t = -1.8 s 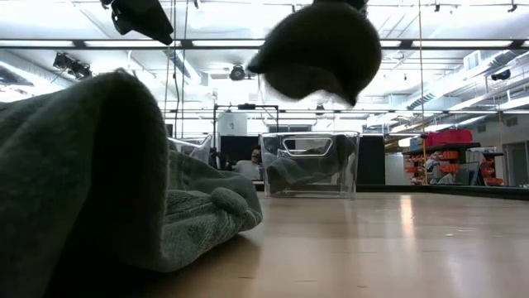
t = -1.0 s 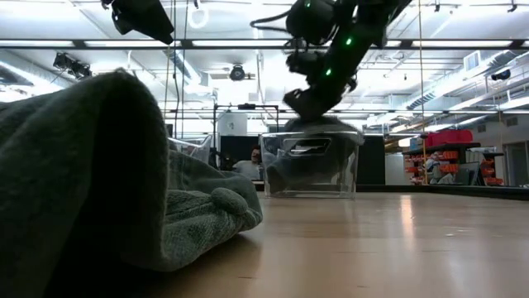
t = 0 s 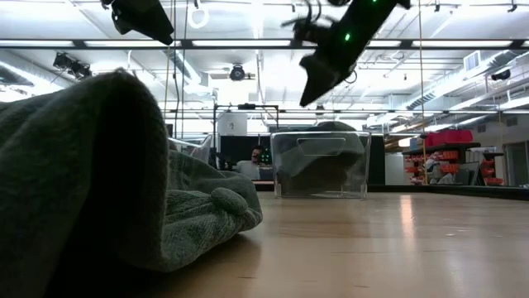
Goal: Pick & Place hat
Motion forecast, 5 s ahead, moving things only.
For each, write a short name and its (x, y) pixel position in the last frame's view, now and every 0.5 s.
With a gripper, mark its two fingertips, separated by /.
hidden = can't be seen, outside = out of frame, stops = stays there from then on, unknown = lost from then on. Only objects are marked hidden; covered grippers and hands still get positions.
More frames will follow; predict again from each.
grey beanie hat: (322, 156) (321, 161) (310, 154) (303, 105) (305, 121) (312, 141) (298, 154) stops
dark green knit hat: (103, 182) (103, 182) (103, 182) (103, 182) (103, 182) (103, 182) (103, 182) (103, 182) (103, 182) (102, 182) (160, 160)
clear plastic bin: (321, 165) (321, 165) (311, 164) stops
crumpled dark grey garment: (317, 176) (317, 177) (309, 178) (305, 176) stops
robot's left gripper: (172, 42)/(173, 32) (173, 42)/(173, 32) (173, 42)/(173, 33) (180, 35)/(180, 24) (203, 22)/(201, 3) (201, 23)/(200, 3) (191, 33)/(188, 15) (162, 16)/outside (132, 54)/(127, 29) (129, 69)/(125, 46) (128, 75)/(124, 53)
robot's right gripper: (301, 106)/(307, 102) (329, 133)/(330, 133) (322, 150)/(322, 150) (318, 69)/(319, 69) (322, 111)/(322, 111) (330, 139)/(331, 139) (324, 111)/(333, 112) (279, 22)/(275, 41) (215, 87)/(213, 100) (154, 150)/(162, 157) (192, 209)/(196, 209)

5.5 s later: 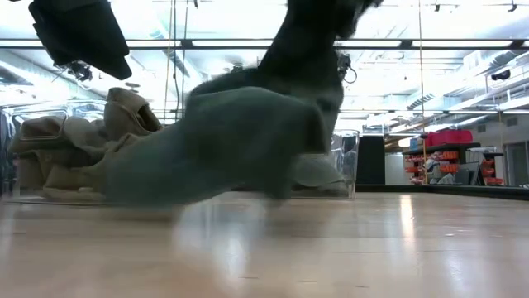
grey beanie hat: (298, 154) (298, 154) (278, 156) (260, 157) (257, 157) (257, 157) (256, 157) (255, 156) (259, 156) (267, 156) (272, 156)
dark green knit hat: (233, 132) (321, 50) (307, 98) (295, 136) (291, 136) (291, 136) (291, 133) (282, 108) (280, 123) (284, 137) (284, 132)
clear plastic bin: (308, 164) (308, 164) (289, 163) (274, 163) (271, 163) (271, 163) (271, 163) (271, 163) (274, 163) (280, 163) (285, 162)
crumpled dark grey garment: (306, 175) (306, 175) (288, 176) (274, 176) (271, 176) (271, 176) (271, 176) (271, 176) (274, 177) (280, 178) (284, 178)
robot's left gripper: (128, 77)/(124, 57) (133, 77)/(131, 58) (134, 77)/(132, 58) (136, 77)/(133, 59) (136, 77)/(133, 59) (143, 76)/(142, 58) (154, 79)/(156, 62) (186, 55)/(190, 43) (193, 35)/(196, 26) (177, 55)/(181, 49) (177, 56)/(180, 49)
robot's right gripper: (260, 76)/(260, 76) (333, 18)/(333, 18) (325, 123)/(326, 122) (312, 124)/(314, 123) (302, 92)/(311, 92) (290, 115)/(298, 113) (290, 138)/(293, 138) (286, 95)/(287, 95) (282, 136)/(284, 136) (304, 153)/(306, 153) (298, 116)/(309, 116)

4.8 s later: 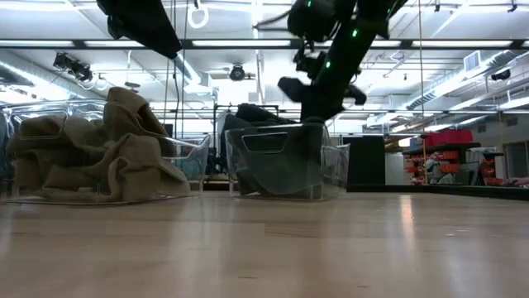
grey beanie hat: (272, 156) (272, 156) (272, 156) (309, 157) (312, 158) (319, 158) stops
dark green knit hat: (284, 132) (284, 132) (286, 135) (324, 144) (328, 147) (336, 146) stops
clear plastic bin: (285, 162) (285, 162) (286, 162) (315, 161) (317, 162) (326, 162) stops
crumpled dark grey garment: (284, 178) (284, 178) (284, 178) (312, 180) (314, 180) (322, 180) stops
robot's left gripper: (176, 56)/(180, 49) (177, 55)/(181, 49) (177, 56)/(181, 49) (176, 56)/(180, 50) (176, 57)/(180, 51) (174, 45)/(178, 37) (137, 25)/(137, 15) (132, 13)/(129, 0) (127, 48)/(123, 39) (132, 61)/(125, 53) (134, 66)/(128, 57)
robot's right gripper: (301, 130)/(308, 130) (258, 67)/(270, 71) (251, 121)/(252, 121) (287, 154)/(287, 154) (288, 168)/(289, 168) (299, 86)/(304, 90) outside/(335, 11) (398, 20)/(390, 33) (423, 34)/(414, 46) (423, 61)/(414, 72) (424, 63)/(415, 74)

